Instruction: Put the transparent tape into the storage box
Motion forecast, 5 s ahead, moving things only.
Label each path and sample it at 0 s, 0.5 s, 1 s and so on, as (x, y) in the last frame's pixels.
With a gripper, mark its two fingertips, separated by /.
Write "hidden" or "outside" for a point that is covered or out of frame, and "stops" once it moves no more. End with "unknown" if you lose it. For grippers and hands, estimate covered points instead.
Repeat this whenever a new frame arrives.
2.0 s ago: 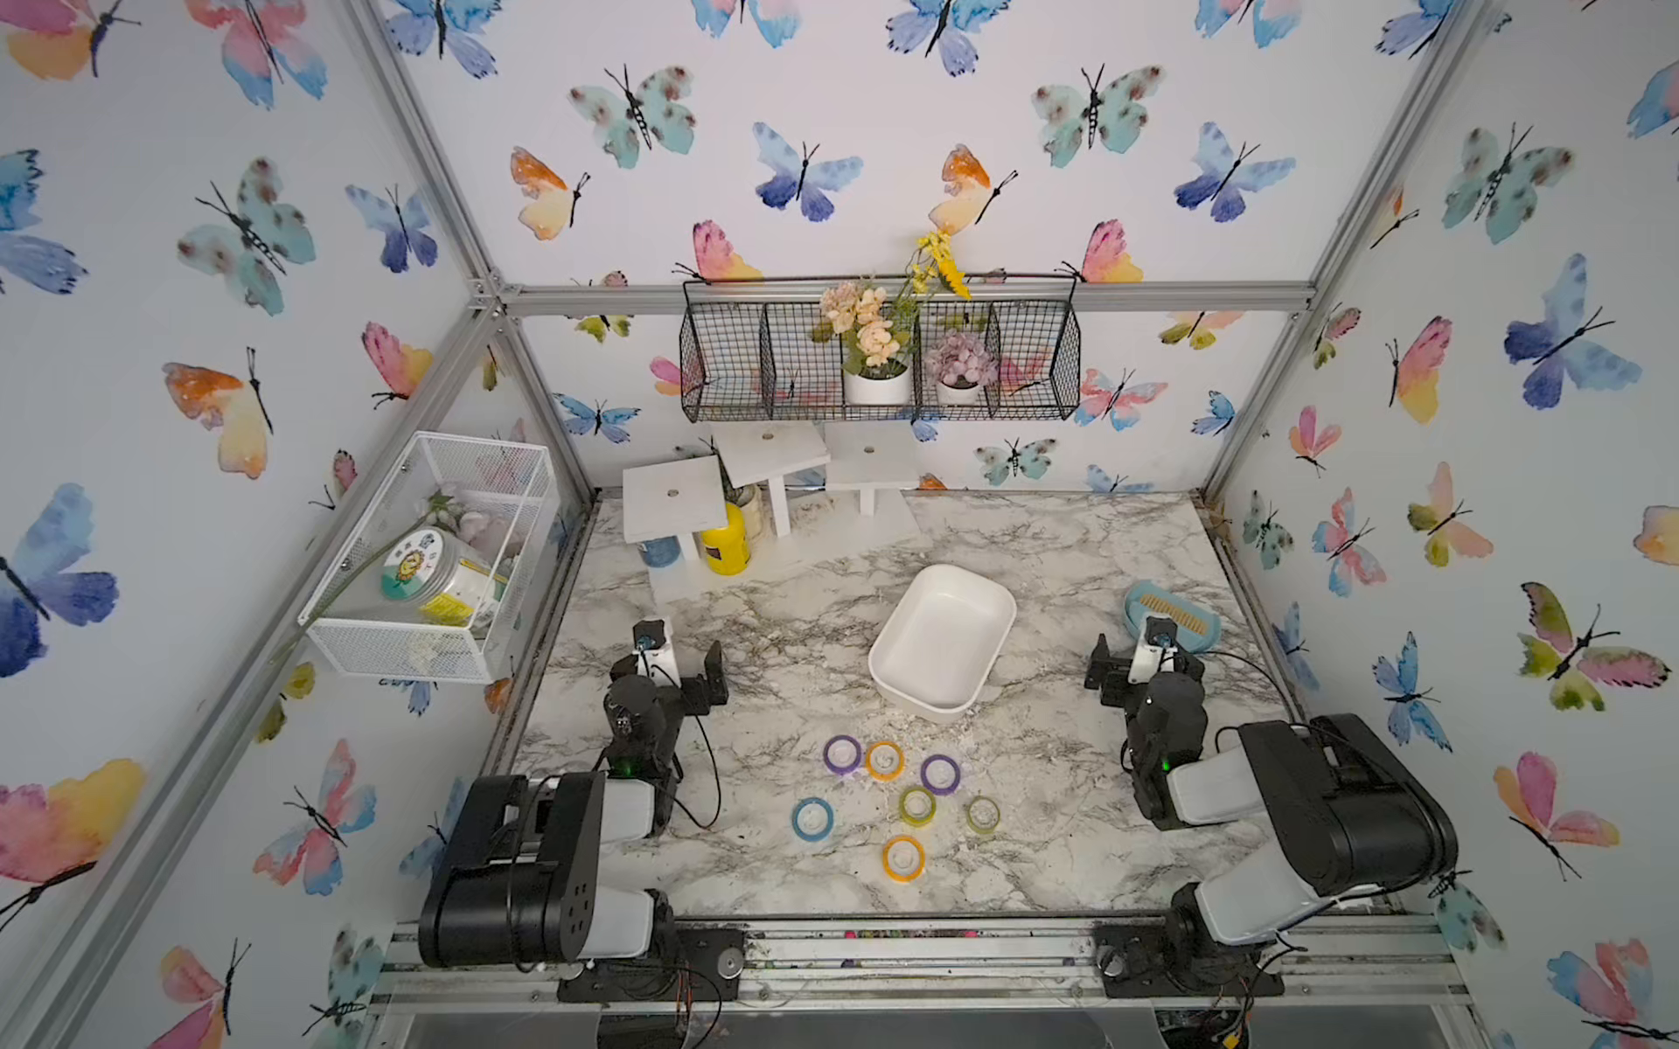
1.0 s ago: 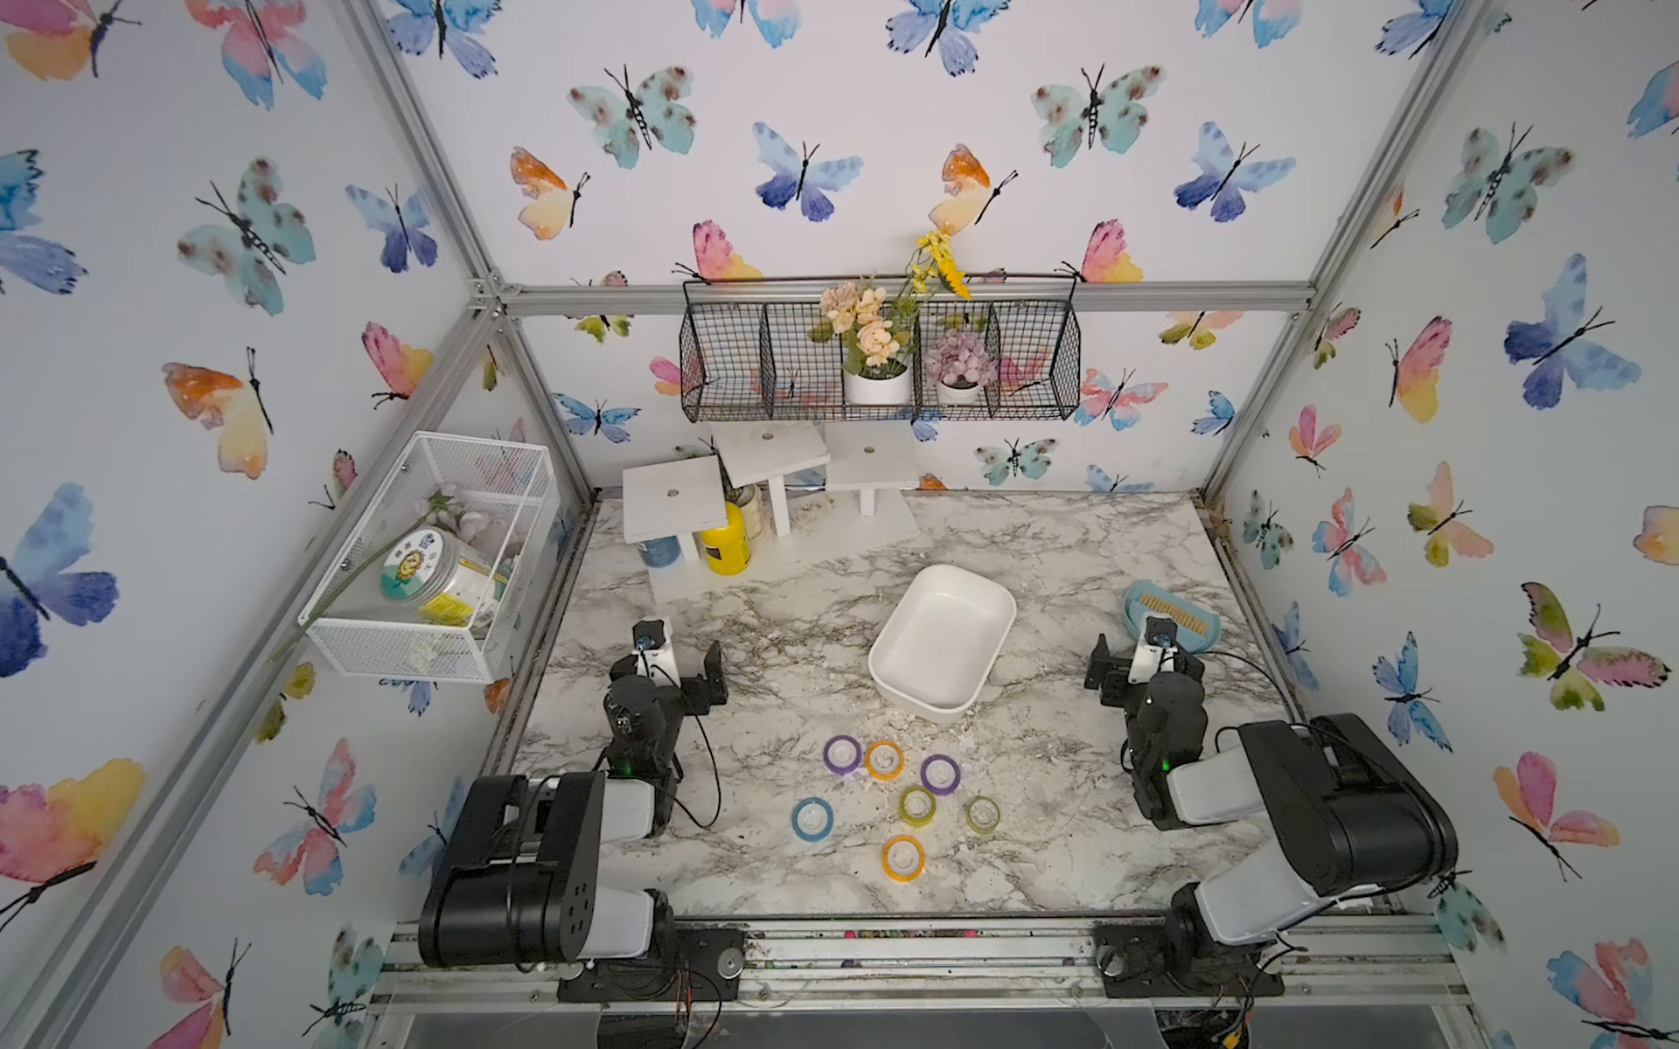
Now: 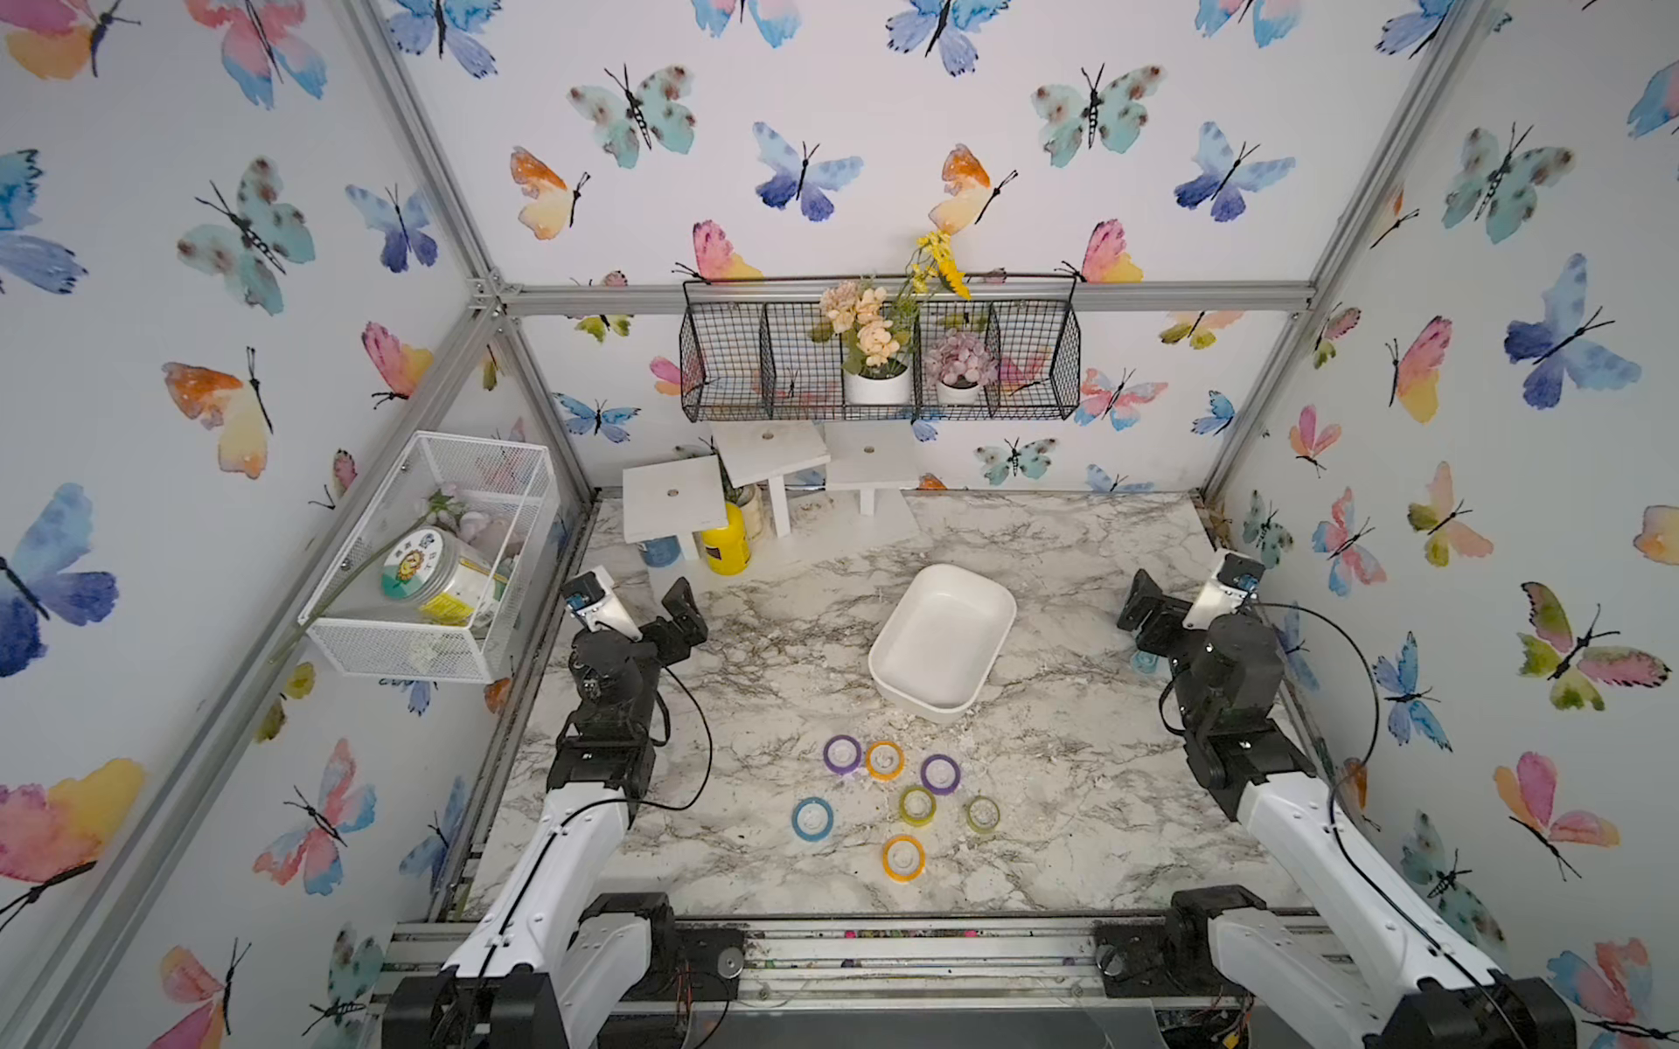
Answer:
left gripper: (638, 603)/(685, 577) (716, 632)/(766, 619) (747, 653)/(800, 648) stops
right gripper: (1139, 569)/(1186, 601) (1062, 643)/(1112, 645) (1006, 720)/(1055, 710) (952, 823)/(997, 805) (963, 829)/(1007, 813) (968, 829)/(1005, 813) (974, 827)/(995, 817) (979, 821)/(994, 813) (969, 703)/(985, 697) (952, 626)/(968, 620) (942, 612)/(964, 605)

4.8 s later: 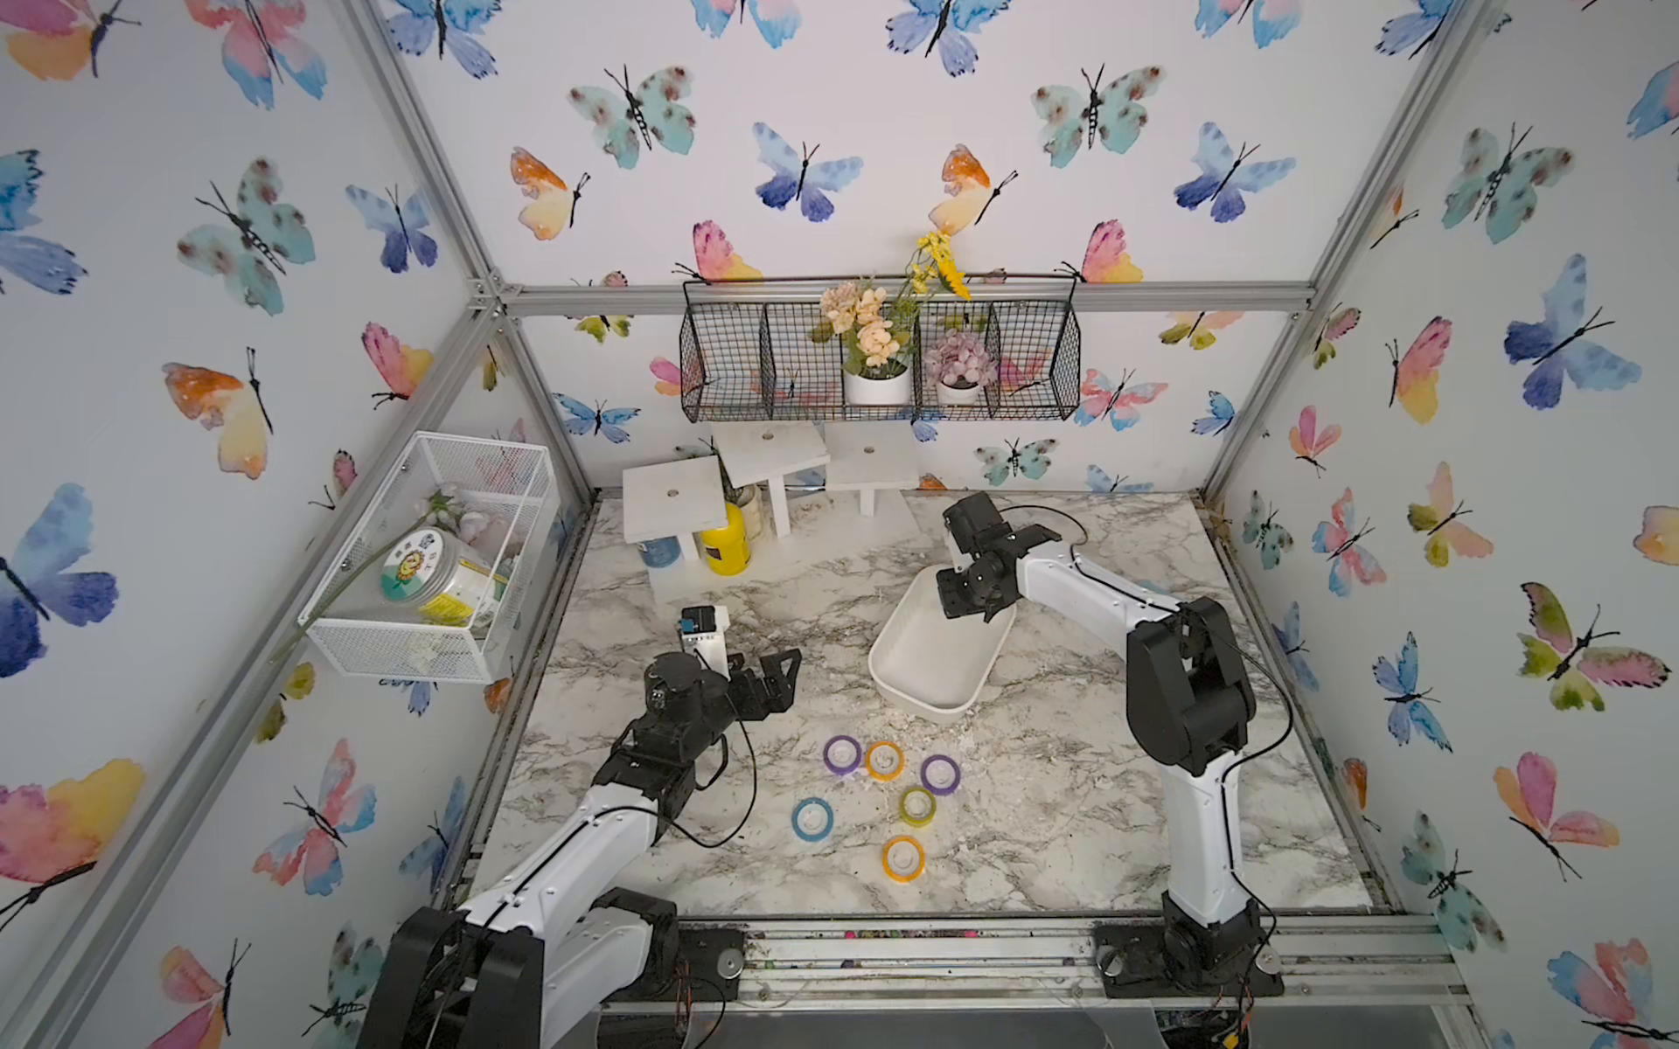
right gripper: (947, 611)/(963, 606) (937, 613)/(966, 604) (922, 646)/(962, 631) (913, 744)/(957, 725) (910, 819)/(953, 799) (902, 823)/(940, 804) (900, 820)/(933, 803) (904, 818)/(927, 806) (908, 816)/(923, 808) (899, 791)/(914, 783) (919, 690)/(934, 684)

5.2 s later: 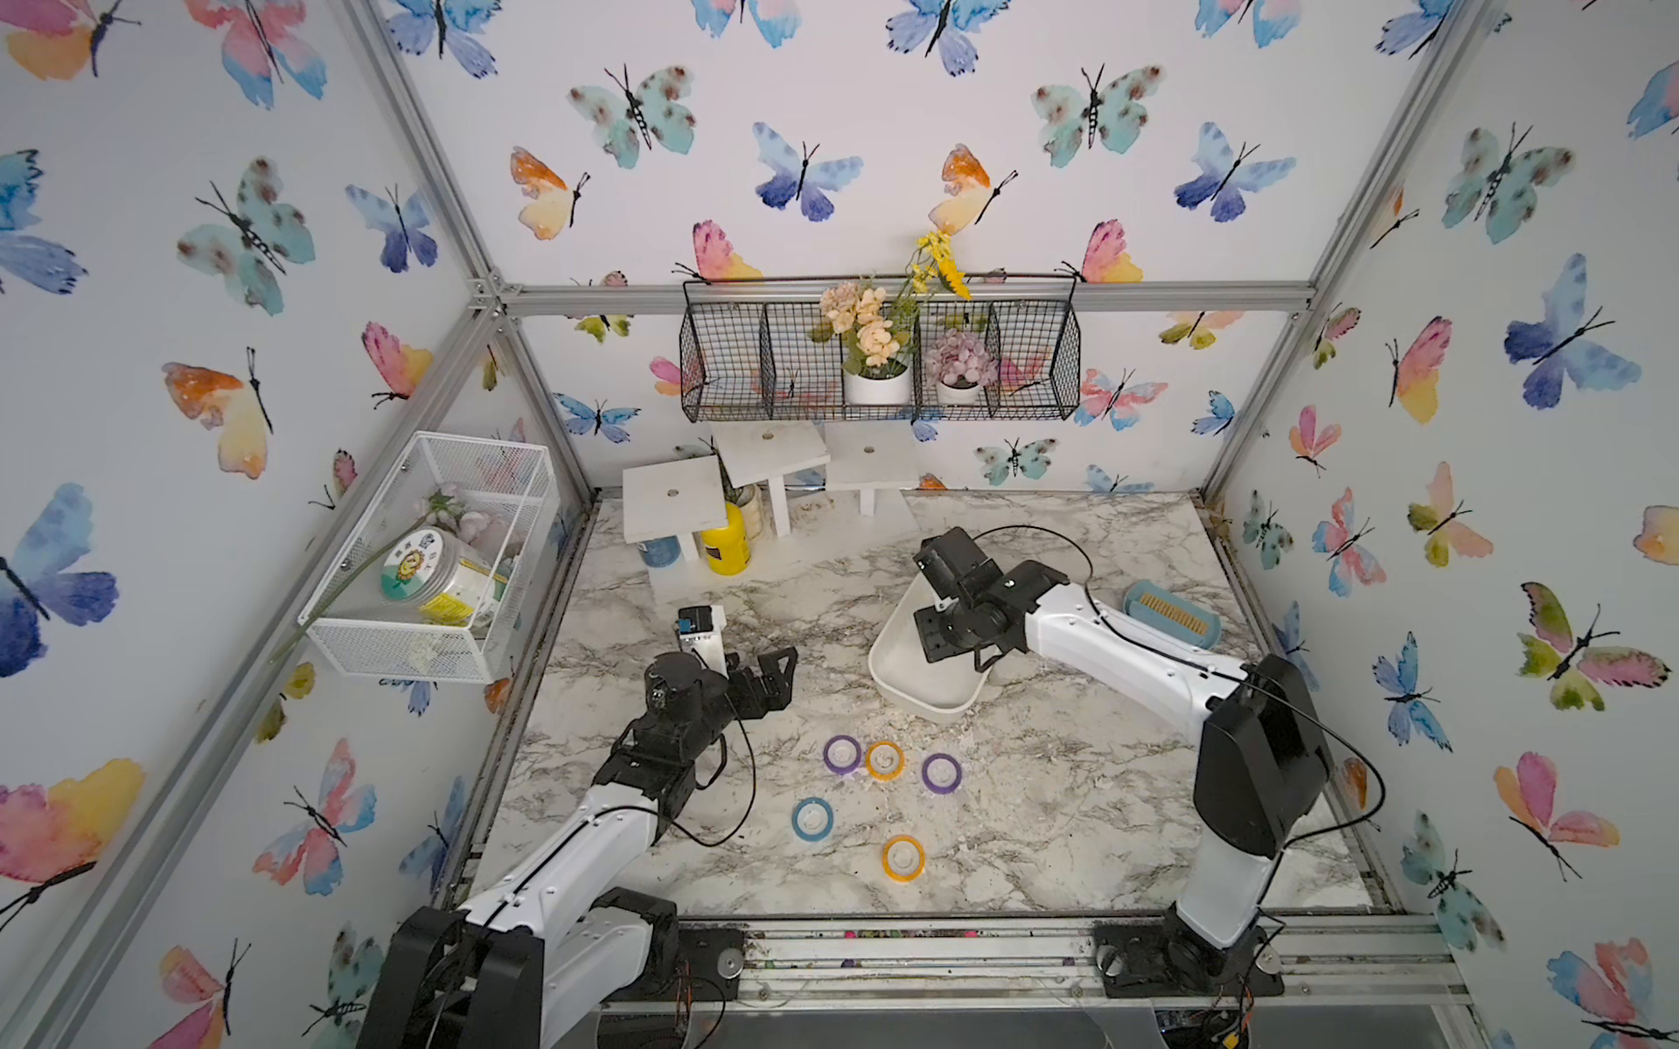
left gripper: (745, 653)/(795, 648) (745, 653)/(795, 648) (745, 653)/(795, 648) (745, 655)/(795, 650) (769, 674)/(819, 669) (805, 719)/(853, 722) (821, 755)/(866, 768) (821, 758)/(861, 773) (831, 755)/(862, 767) (843, 755)/(858, 764) (845, 737)/(858, 745)
right gripper: (929, 645)/(944, 640) (957, 627)/(973, 622) (955, 629)/(974, 623) (950, 623)/(987, 613) (981, 647)/(1026, 642) (1003, 654)/(1052, 658) (1015, 645)/(1065, 656) stops

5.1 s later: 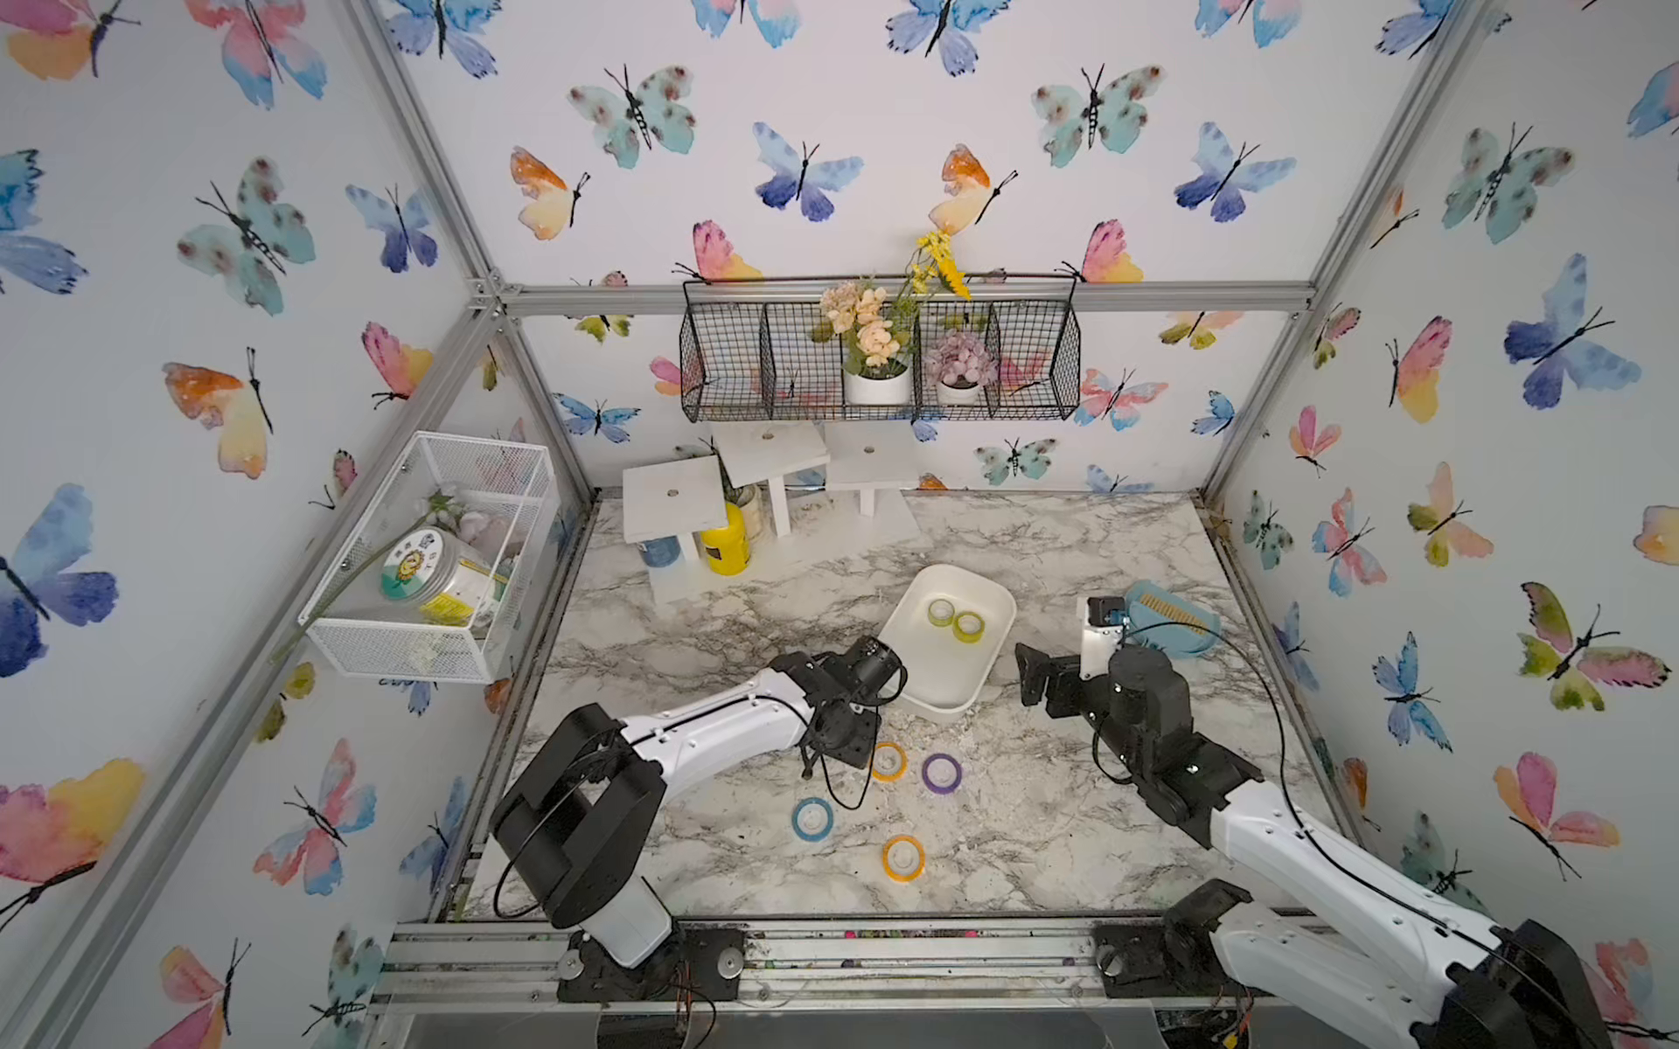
left gripper: (845, 734)/(858, 742) (892, 658)/(905, 666) (931, 637)/(944, 645) (930, 645)/(945, 653) (924, 639)/(952, 650) (906, 631)/(951, 643) (840, 697)/(887, 708) (846, 749)/(889, 763) (870, 763)/(908, 782) (880, 763)/(909, 781) (889, 766)/(902, 776)
right gripper: (1015, 643)/(1065, 656) (1020, 643)/(1070, 653) (1055, 635)/(1102, 658) (1054, 637)/(1101, 658) (1051, 639)/(1098, 659) (1043, 646)/(1090, 663) (1033, 650)/(1081, 663) stops

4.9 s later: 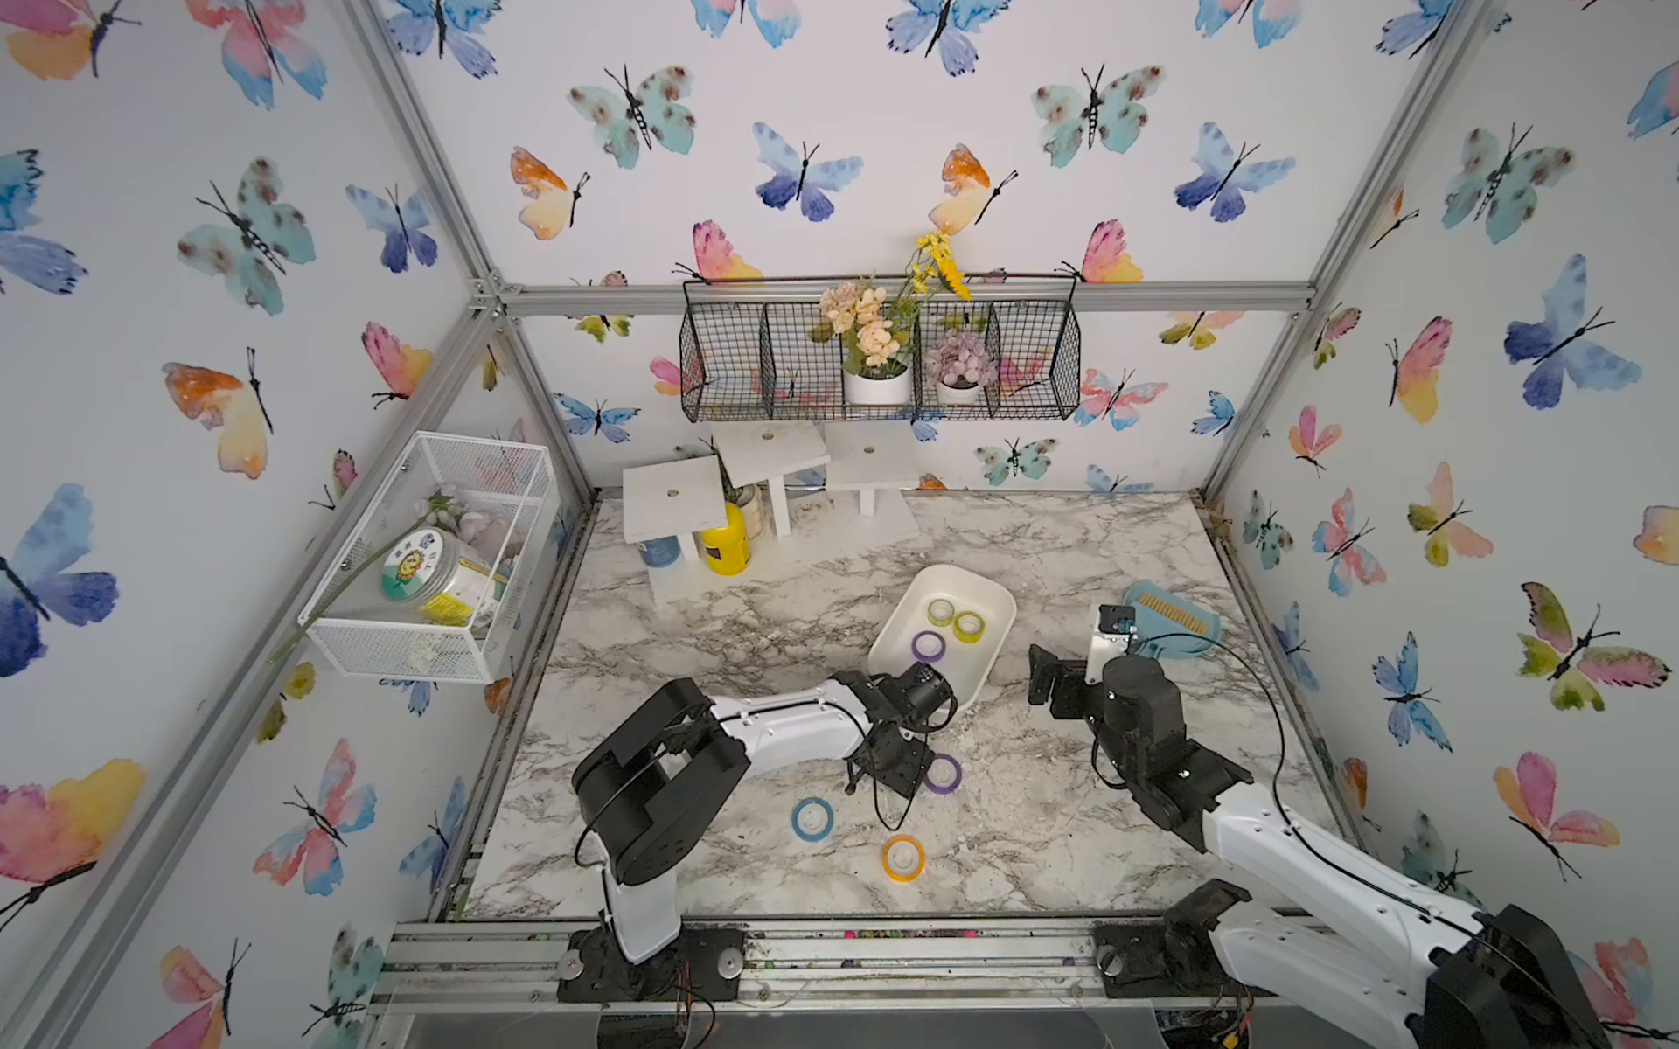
left gripper: (889, 766)/(902, 776) (889, 766)/(902, 776) (887, 755)/(900, 766) (935, 691)/(948, 701) (951, 657)/(964, 665) (955, 650)/(968, 658) (950, 648)/(976, 661) (939, 616)/(984, 632) (807, 675)/(857, 674) (761, 682)/(811, 679) (761, 682)/(811, 679)
right gripper: (1028, 645)/(1078, 658) (1028, 645)/(1078, 658) (1028, 645)/(1078, 658) (1035, 643)/(1085, 658) (1061, 633)/(1106, 658) (1065, 632)/(1110, 658) (1065, 632)/(1110, 658) (1047, 643)/(1094, 661) (982, 694)/(1032, 688) (920, 789)/(965, 774) (916, 789)/(958, 774)

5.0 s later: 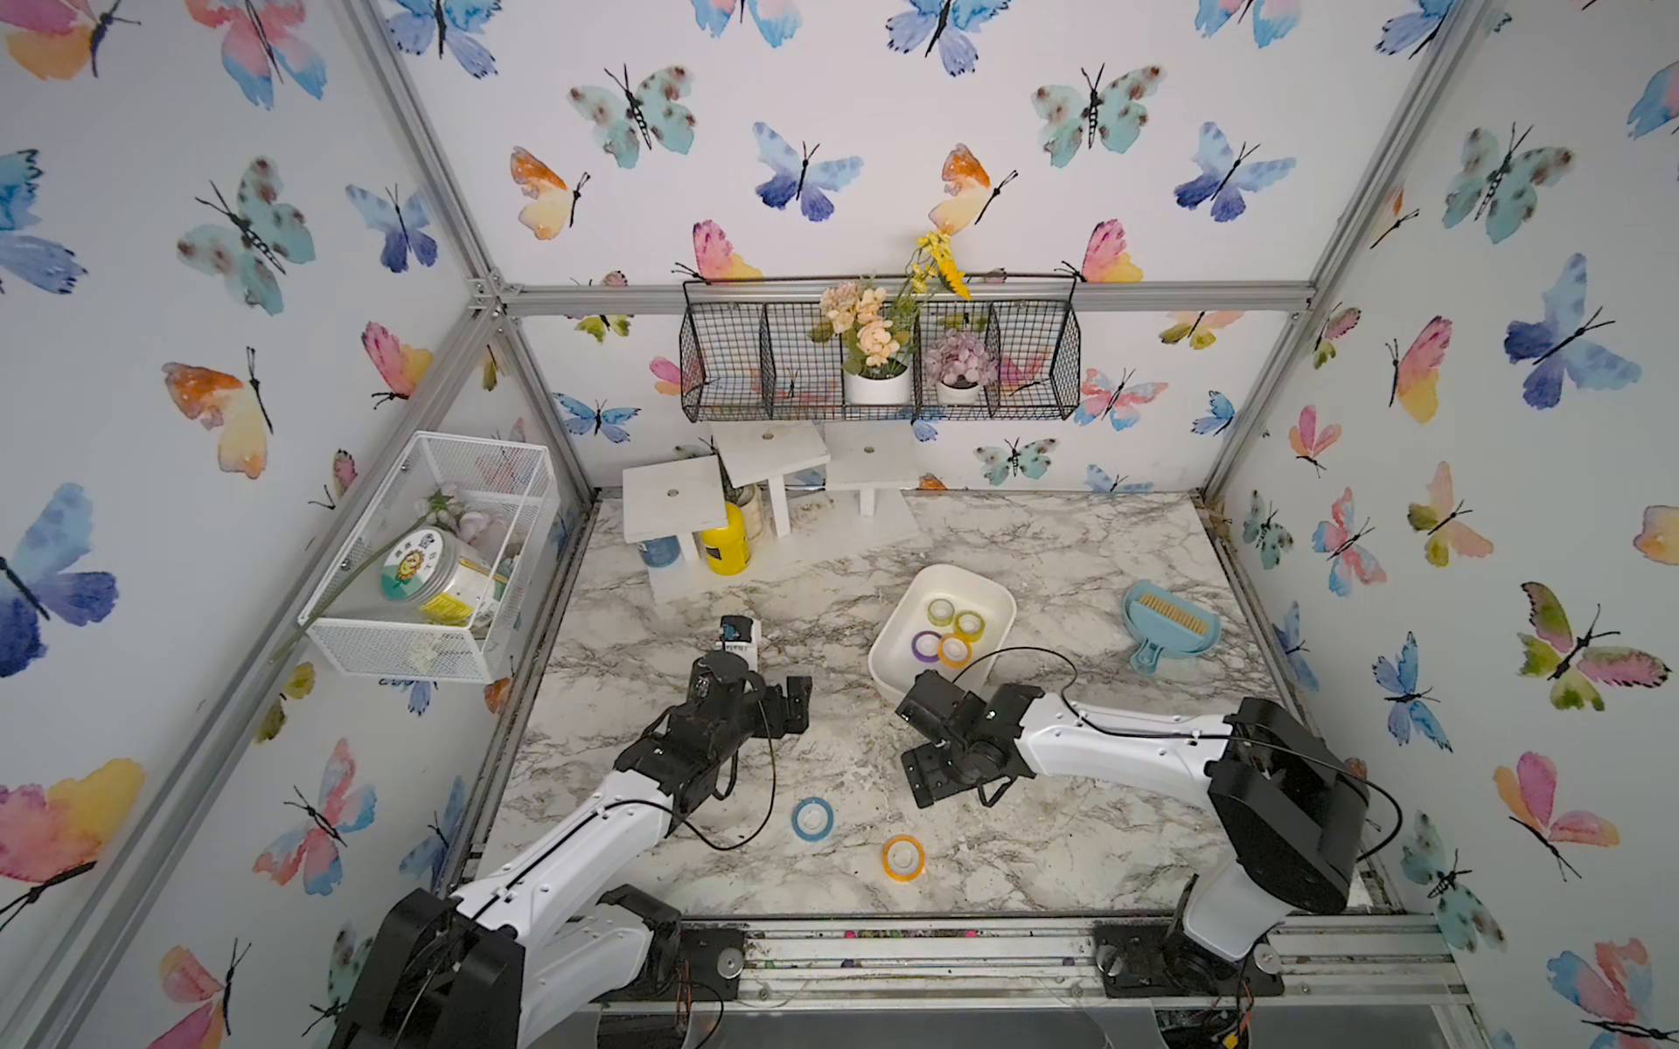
left gripper: (761, 682)/(811, 679) (761, 682)/(811, 679) (761, 682)/(811, 682) (761, 682)/(811, 682) (761, 682)/(811, 682) (761, 682)/(811, 679) (761, 682)/(811, 679) (761, 682)/(811, 679) (758, 681)/(807, 678) (739, 679)/(789, 670) (714, 677)/(763, 666)
right gripper: (916, 789)/(958, 774) (916, 789)/(950, 774) (926, 784)/(942, 776) (929, 780)/(944, 772) (942, 758)/(958, 750) (934, 664)/(950, 656) (905, 666)/(921, 658) (894, 664)/(925, 653) (888, 663)/(931, 649) (885, 731)/(929, 711) (889, 834)/(931, 810)

